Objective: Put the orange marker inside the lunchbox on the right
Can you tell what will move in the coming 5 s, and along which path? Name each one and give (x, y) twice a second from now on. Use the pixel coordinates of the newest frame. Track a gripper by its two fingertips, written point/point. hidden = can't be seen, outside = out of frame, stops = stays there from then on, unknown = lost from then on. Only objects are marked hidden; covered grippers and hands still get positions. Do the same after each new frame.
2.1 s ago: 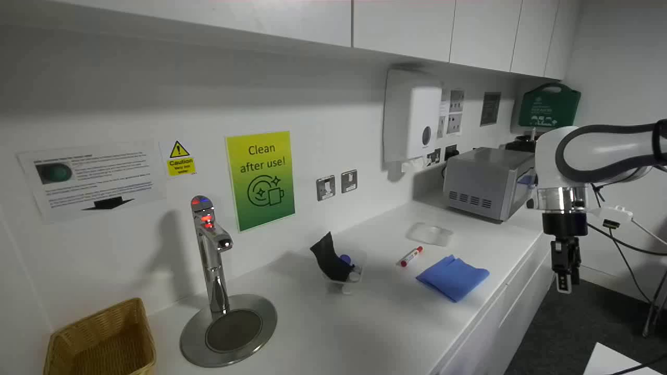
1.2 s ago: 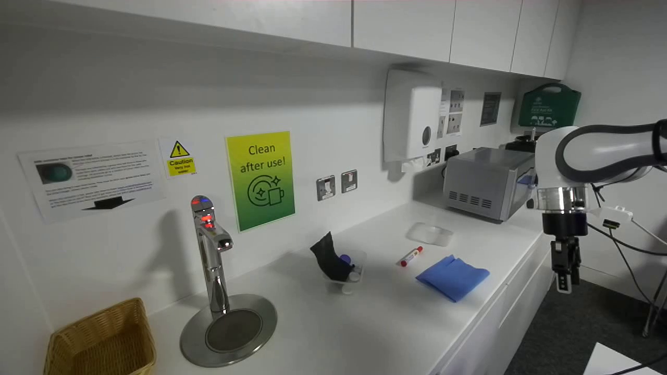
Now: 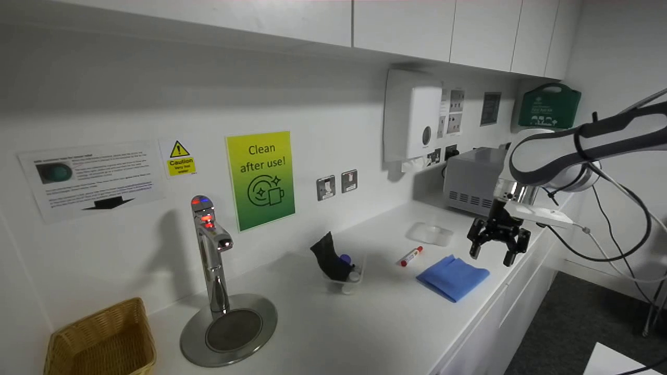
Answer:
gripper: (505, 265)/(475, 259) (491, 258)/(459, 246) (490, 257)/(458, 245) (473, 253)/(446, 237) (458, 254)/(437, 238) (447, 242)/(427, 229) (444, 245)/(421, 233) (447, 248)/(423, 238) (449, 249)/(424, 239) (449, 251)/(424, 242) (443, 250)/(418, 241)

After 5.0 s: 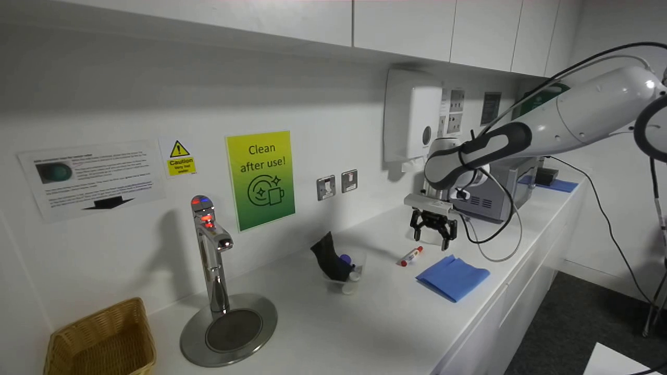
gripper: (443, 250)/(418, 241) (437, 249)/(413, 242) (432, 249)/(408, 244) (429, 250)/(405, 246) (427, 252)/(403, 248) (425, 255)/(401, 251) (424, 257)/(401, 253) (418, 258)/(407, 256) (424, 257)/(402, 253) (420, 258)/(406, 256) (419, 258)/(407, 256)

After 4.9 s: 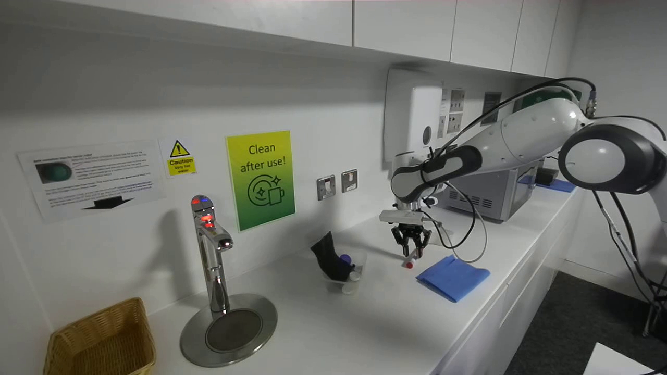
orange-capped marker: (414, 257) (413, 256) (413, 256) (412, 256) (411, 254) (410, 247) (409, 238) (411, 232) (419, 227) (435, 225) (442, 223)
gripper: (419, 258)/(408, 256) (423, 257)/(404, 254) (423, 259)/(403, 256) (420, 262)/(407, 260) (415, 260)/(410, 259) (414, 252)/(408, 251) (411, 243)/(405, 242) (413, 235)/(408, 234) (420, 231)/(415, 229) (437, 230)/(432, 228) (446, 228)/(440, 226)

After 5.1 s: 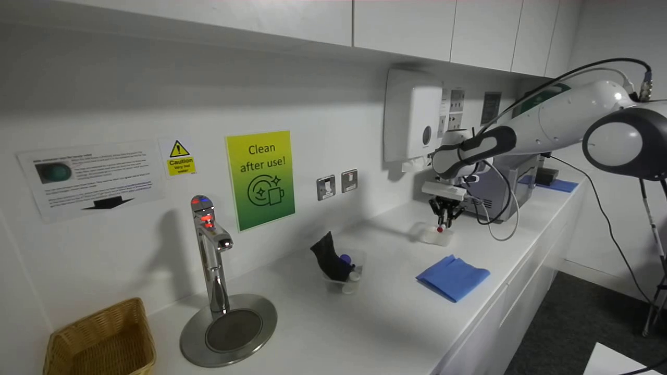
orange-capped marker: (444, 223) (447, 223) (451, 223) (450, 223) (448, 224) (445, 224) (441, 224) (439, 226) (437, 229) stops
gripper: (447, 227)/(442, 226) (454, 226)/(448, 225) (454, 227)/(448, 226) (452, 226)/(447, 225) (451, 227)/(445, 226) (449, 229)/(444, 228) (445, 228)/(440, 227) (440, 231)/(434, 230) (438, 235)/(433, 234) stops

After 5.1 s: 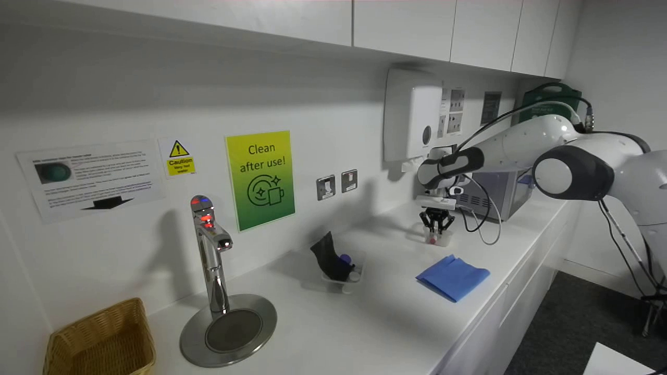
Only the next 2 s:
gripper: (439, 239)/(433, 238) (439, 239)/(432, 238) (445, 235)/(426, 231) (445, 217)/(422, 212) (432, 210)/(410, 204)

